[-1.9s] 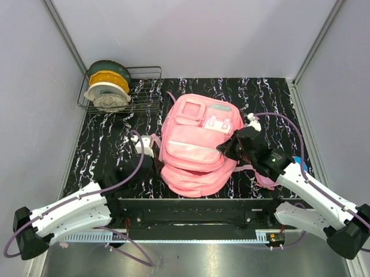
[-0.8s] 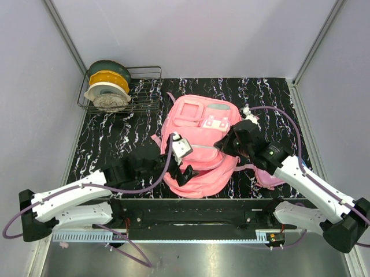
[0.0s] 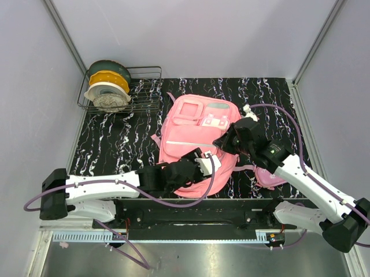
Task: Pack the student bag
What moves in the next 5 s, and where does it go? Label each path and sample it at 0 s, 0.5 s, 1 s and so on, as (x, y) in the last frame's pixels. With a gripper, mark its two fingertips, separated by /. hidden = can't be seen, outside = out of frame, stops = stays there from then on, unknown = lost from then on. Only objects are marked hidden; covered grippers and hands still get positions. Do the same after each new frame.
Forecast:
pink and blue pencil case: (280, 172) (280, 172) (280, 172) (280, 172) (280, 172) (280, 172) (280, 172) (279, 165) (277, 155) (273, 146) (263, 137)
robot's left gripper: (200, 155)/(207, 166) (204, 153)/(204, 153) (200, 142)/(200, 142) (198, 143)/(199, 144) (198, 144)/(198, 144) (196, 144)/(197, 144) (198, 146)/(198, 147) (198, 145)/(199, 145) (198, 145)/(198, 146) (198, 145)/(198, 146) (197, 141)/(197, 141)
robot's right gripper: (216, 143)/(216, 143) (213, 136)/(224, 141) (258, 141)/(273, 156) (261, 140)/(276, 156) (285, 147)/(295, 166) (275, 163)/(282, 183) (281, 167)/(285, 187) (280, 157)/(283, 176) (278, 146)/(282, 156) (274, 147)/(276, 150) (264, 135)/(265, 138)

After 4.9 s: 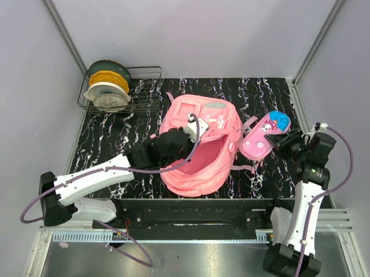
pink backpack: (199, 145) (200, 144) (203, 143) (204, 144) (206, 146) stops
pink and blue pencil case: (265, 136) (246, 149) (235, 162) (225, 156) (216, 147) (216, 141) (216, 144) (210, 151) (208, 147) hidden hidden
robot's left gripper: (197, 142)/(197, 142) (202, 134)/(203, 134) (209, 131)/(209, 131) (214, 135)/(214, 135) (218, 139)/(218, 139) (218, 140)/(218, 140) (217, 139)/(217, 139) (216, 138)/(217, 139) (216, 140)/(217, 141) (213, 140)/(215, 142) (201, 143)/(217, 156)
robot's right gripper: (266, 137)/(267, 140) (246, 146)/(247, 148) (238, 163)/(239, 165) (226, 157)/(227, 160) (218, 145)/(219, 148) (213, 140)/(215, 142) (220, 138)/(225, 146) (216, 148)/(220, 152) (211, 142)/(215, 148) (222, 147)/(228, 154) (248, 156)/(253, 163)

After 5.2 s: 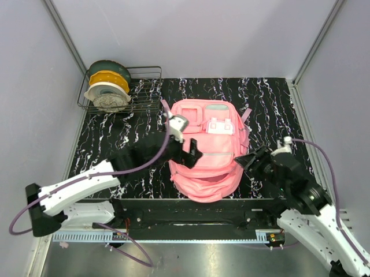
pink backpack: (207, 149) (206, 149) (212, 146) (218, 143) stops
robot's left gripper: (183, 143)/(201, 153) (164, 159)/(181, 160) (180, 159)/(189, 160) (196, 152)/(197, 152) stops
robot's right gripper: (235, 159)/(242, 165) (219, 166)/(226, 169) (194, 178)/(205, 180) (194, 176)/(205, 179) (197, 166)/(205, 171) (189, 168)/(195, 170) (190, 167)/(195, 169) (193, 169)/(193, 169) (200, 171)/(200, 171) (197, 170)/(200, 171) (196, 170)/(199, 171)

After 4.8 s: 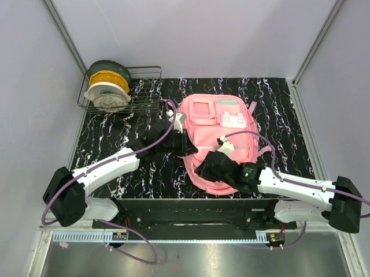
pink backpack: (219, 143) (219, 143) (219, 142) (219, 142) (211, 141) (209, 144) (207, 143) (206, 142) (204, 142) (197, 143) (193, 143)
robot's left gripper: (196, 150)/(197, 150) (195, 150)/(196, 150) (196, 149)/(197, 149) (194, 146)/(195, 146) (184, 143)/(185, 143) (170, 135)/(184, 135) (170, 166)/(182, 164) (176, 165)/(186, 161) (174, 160)/(174, 160) (161, 156)/(162, 156) (162, 154)/(163, 154)
robot's right gripper: (196, 170)/(199, 171) (193, 170)/(198, 170) (195, 167)/(195, 167) (203, 167)/(203, 167) (218, 176)/(218, 176) (232, 178)/(232, 178) (224, 177)/(224, 177) (221, 176)/(221, 176) (223, 173)/(223, 173) (222, 168)/(222, 168) (228, 156)/(228, 156)

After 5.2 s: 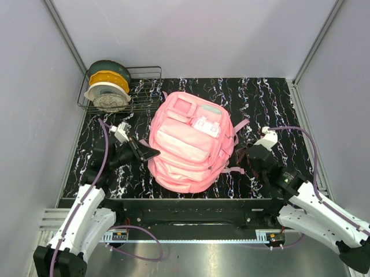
pink backpack: (191, 142) (191, 142) (191, 142) (191, 141) (190, 143) (189, 144) (188, 143) (184, 143) (182, 144) (192, 144) (202, 144)
robot's left gripper: (159, 152)/(159, 152) (159, 153)/(159, 153) (159, 153)/(160, 152) (159, 152)/(161, 151) (154, 155)/(163, 151) (151, 167)/(164, 160) (163, 162)/(163, 162) (152, 159)/(152, 159) (149, 158)/(150, 158) (152, 159)/(153, 158) (182, 165)/(184, 164)
robot's right gripper: (238, 151)/(238, 151) (216, 162)/(225, 162) (203, 172)/(210, 169) (207, 173)/(207, 173) (207, 173)/(207, 173) (208, 173)/(208, 173) (209, 171)/(209, 171) (210, 165)/(210, 165) (215, 155)/(215, 155) (217, 153)/(217, 153) (236, 143)/(236, 143)

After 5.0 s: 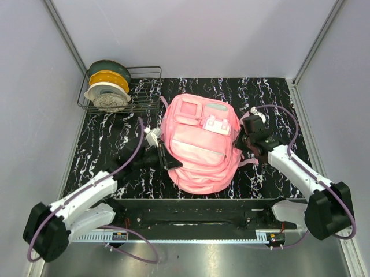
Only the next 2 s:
robot's left gripper: (181, 165)/(182, 165) (175, 162)/(187, 162) (150, 155)/(167, 156) (123, 136)/(141, 130) (126, 144)/(143, 137)
robot's right gripper: (235, 144)/(235, 144) (237, 128)/(250, 133) (236, 125)/(251, 131) (234, 131)/(250, 137) (229, 134)/(244, 141)

